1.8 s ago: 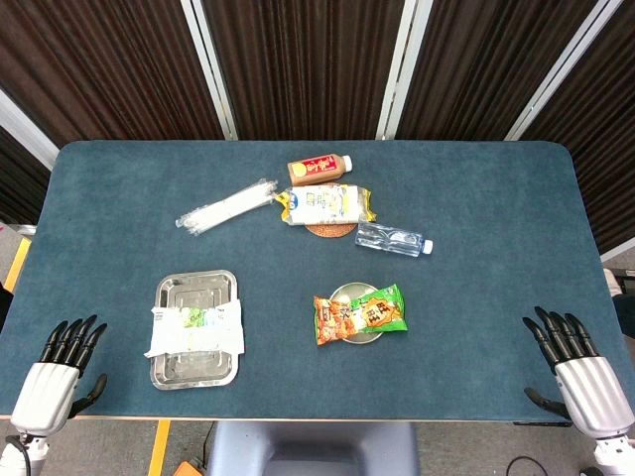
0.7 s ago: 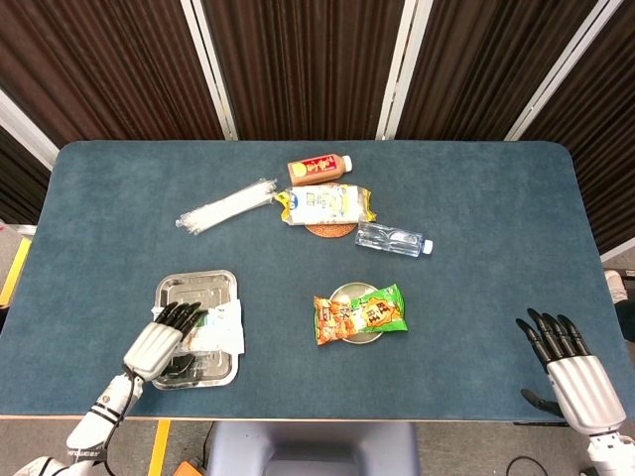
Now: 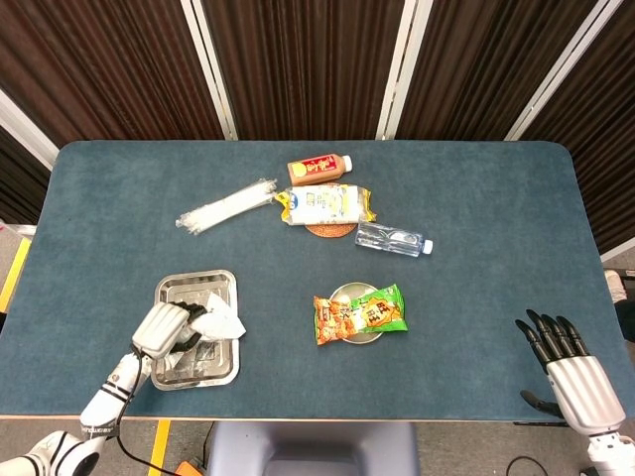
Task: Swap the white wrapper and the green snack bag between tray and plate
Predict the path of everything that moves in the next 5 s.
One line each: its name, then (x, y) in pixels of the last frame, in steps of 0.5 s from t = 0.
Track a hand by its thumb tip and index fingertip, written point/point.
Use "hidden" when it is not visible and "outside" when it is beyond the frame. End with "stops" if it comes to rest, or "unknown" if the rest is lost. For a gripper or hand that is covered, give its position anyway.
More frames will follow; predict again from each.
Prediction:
white wrapper: (199, 327) (243, 284) (286, 260) stops
green and orange snack bag: (359, 314) (359, 314) (359, 314) (359, 314) (359, 314) (359, 314) (356, 314) (345, 320) (296, 362) stops
left robot hand: (199, 334)/(206, 310) (245, 294)/(255, 268) (288, 268)/(304, 240) (284, 288)/(304, 250) (176, 342)/(185, 296) (113, 361)/(117, 312) (101, 360)/(104, 311) (98, 358)/(101, 309) (95, 358)/(96, 309) (94, 359)/(94, 310) (87, 356)/(87, 307)
right robot hand: (521, 392)/(516, 320) (529, 385)/(529, 311) (534, 376)/(536, 302) (519, 384)/(515, 312) (464, 378)/(451, 311) (395, 346)/(378, 292) (371, 330)/(360, 289) (361, 330)/(353, 299) (316, 368)/(298, 333) (336, 343)/(316, 286) (324, 306)/(307, 244)

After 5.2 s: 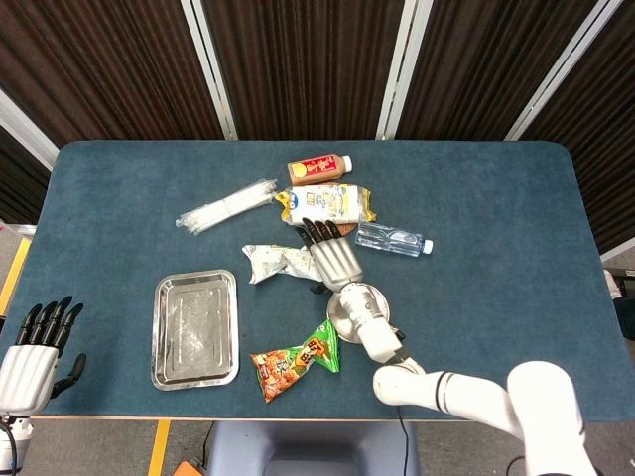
white wrapper: (287, 261) (286, 263) (285, 270) (322, 281) (366, 302) (362, 306) stops
green and orange snack bag: (296, 361) (296, 361) (296, 361) (296, 361) (296, 361) (296, 361) (296, 361) (296, 361) (296, 361) (294, 361) (274, 356)
left robot hand: (83, 354)/(82, 304) (74, 350)/(71, 300) (73, 352)/(71, 301) (86, 356)/(85, 306) (95, 359)/(97, 310) (121, 371)/(127, 321) (189, 399)/(205, 346) (285, 410)/(311, 358) (304, 391)/(326, 344) (296, 378)/(316, 339) (276, 366)/(291, 338)
right robot hand: (311, 289)/(296, 228) (289, 288)/(278, 244) (291, 282)/(281, 248) (323, 288)/(318, 252) (365, 313)/(356, 268) (397, 341)/(383, 277) (477, 374)/(471, 305) (496, 379)/(495, 307) stops

